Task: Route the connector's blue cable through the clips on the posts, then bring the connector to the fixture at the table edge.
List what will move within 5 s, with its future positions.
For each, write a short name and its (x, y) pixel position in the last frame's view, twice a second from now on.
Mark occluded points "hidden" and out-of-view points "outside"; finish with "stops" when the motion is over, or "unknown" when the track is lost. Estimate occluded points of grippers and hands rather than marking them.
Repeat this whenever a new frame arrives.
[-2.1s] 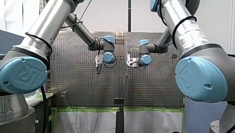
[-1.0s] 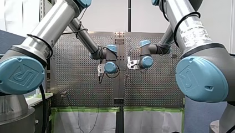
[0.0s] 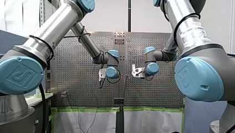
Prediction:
robot's right gripper: (141, 75) (143, 78) (145, 77) (148, 77) (148, 80) (149, 78) (149, 77) (149, 77) (150, 76) (150, 76) (151, 75)

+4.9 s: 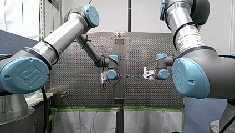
robot's left gripper: (117, 76) (117, 76) (120, 76) (120, 78) (121, 75) (123, 72) (124, 78) (123, 75) (121, 76) stops

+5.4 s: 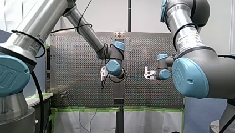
thin blue cable: (98, 92) (99, 91) (99, 89) (99, 87) (98, 85) (98, 83) (98, 82) stops
robot's left gripper: (122, 75) (118, 73) (113, 69) (111, 65) (108, 62) (102, 69) (100, 74) (100, 72) (98, 71) (98, 71) (98, 73)
robot's right gripper: (151, 76) (154, 68) (154, 65) (154, 65) (156, 63) (164, 54) (174, 48) (180, 52) (178, 52) (176, 55) (177, 56)

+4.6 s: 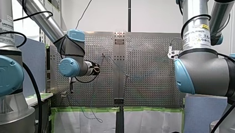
robot's left gripper: (98, 69) (98, 72) (97, 70) (97, 70) (97, 70) (97, 72) (97, 69) (98, 67) (107, 64) (111, 64) (111, 65)

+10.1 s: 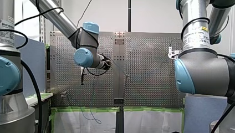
robot's left gripper: (109, 65) (108, 65) (108, 65) (107, 64) (107, 64) (106, 63) (105, 62) (103, 61) (99, 65) stops
robot's right gripper: (176, 55) (177, 56) (179, 56) (182, 56) (183, 51) (175, 52) (168, 54) (162, 57) (155, 64) (146, 67) (139, 67)

